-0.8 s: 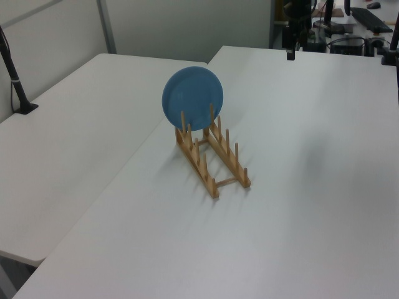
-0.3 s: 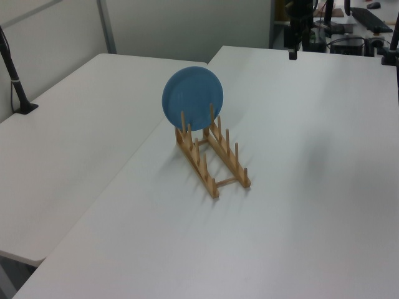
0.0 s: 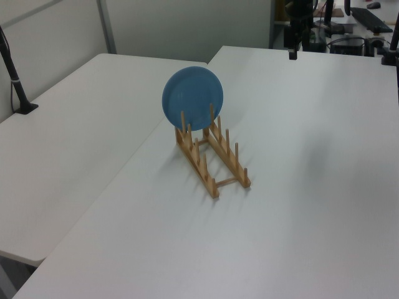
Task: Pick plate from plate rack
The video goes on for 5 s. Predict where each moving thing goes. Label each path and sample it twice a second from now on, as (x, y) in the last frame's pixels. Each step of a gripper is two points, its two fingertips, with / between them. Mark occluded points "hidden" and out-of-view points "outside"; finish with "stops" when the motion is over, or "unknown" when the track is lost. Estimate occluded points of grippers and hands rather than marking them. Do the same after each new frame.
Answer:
blue plate: (193, 98) (193, 98) (193, 98) (193, 98) (193, 98) (193, 98) (193, 98) (193, 97) (191, 87) (190, 47) (234, 48)
gripper: (305, 46)/(293, 59) (304, 46)/(294, 59) (295, 47)/(287, 60) (253, 46)/(249, 60) (223, 56)/(221, 69) (210, 61)/(207, 74) (206, 65)/(204, 73) (206, 66)/(205, 69) (205, 61)/(204, 63) (208, 22)/(207, 23) (249, 29)/(248, 30)

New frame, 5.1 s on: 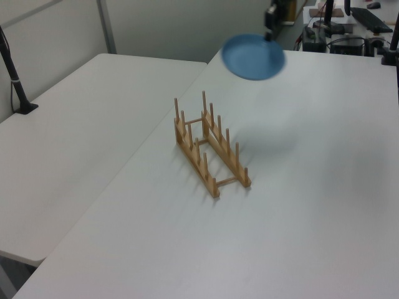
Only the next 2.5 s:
blue plate: (253, 57) (283, 96) (303, 120) stops
gripper: (266, 39)/(266, 39) (298, 86)/(298, 87) (305, 105)/(305, 106) (304, 91)/(301, 100) (305, 55)/(300, 67) (309, 50)/(303, 64)

